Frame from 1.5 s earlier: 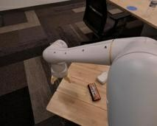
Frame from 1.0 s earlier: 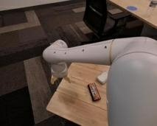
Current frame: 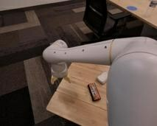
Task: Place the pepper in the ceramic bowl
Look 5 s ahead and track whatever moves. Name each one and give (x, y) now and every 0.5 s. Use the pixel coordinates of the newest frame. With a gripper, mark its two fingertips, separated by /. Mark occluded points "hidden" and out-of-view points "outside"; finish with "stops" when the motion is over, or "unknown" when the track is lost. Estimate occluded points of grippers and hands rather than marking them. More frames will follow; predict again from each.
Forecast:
robot's right gripper: (55, 82)/(70, 81) (55, 82)/(70, 81) (55, 82)/(70, 81) (55, 82)/(70, 81) (55, 82)/(70, 81) (60, 81)/(75, 79) (71, 78)/(86, 77) (83, 79)/(98, 77) (83, 79)/(99, 77) (98, 79)/(114, 77) (114, 84)/(129, 79)

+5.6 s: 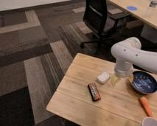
orange pepper: (146, 106) (146, 106) (146, 106) (146, 106) (146, 106) (146, 106) (146, 106) (146, 107) (143, 105) (141, 93) (145, 86)
robot's right gripper: (114, 84)/(130, 79) (122, 84)/(138, 80) (131, 86)/(147, 84) (137, 89)/(154, 89) (140, 95)/(156, 94) (139, 99)/(154, 98) (139, 101)/(154, 99) (141, 102)/(149, 101) (138, 98)/(140, 97) (136, 84)/(137, 83) (142, 77)/(143, 77)

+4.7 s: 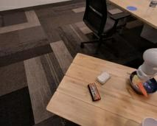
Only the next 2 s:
orange pepper: (142, 88) (148, 85) (151, 83) stops
robot's right gripper: (138, 80)/(139, 79) (145, 77)/(146, 76) (143, 78)/(145, 76) (143, 78)/(145, 76) (140, 82)/(150, 72)

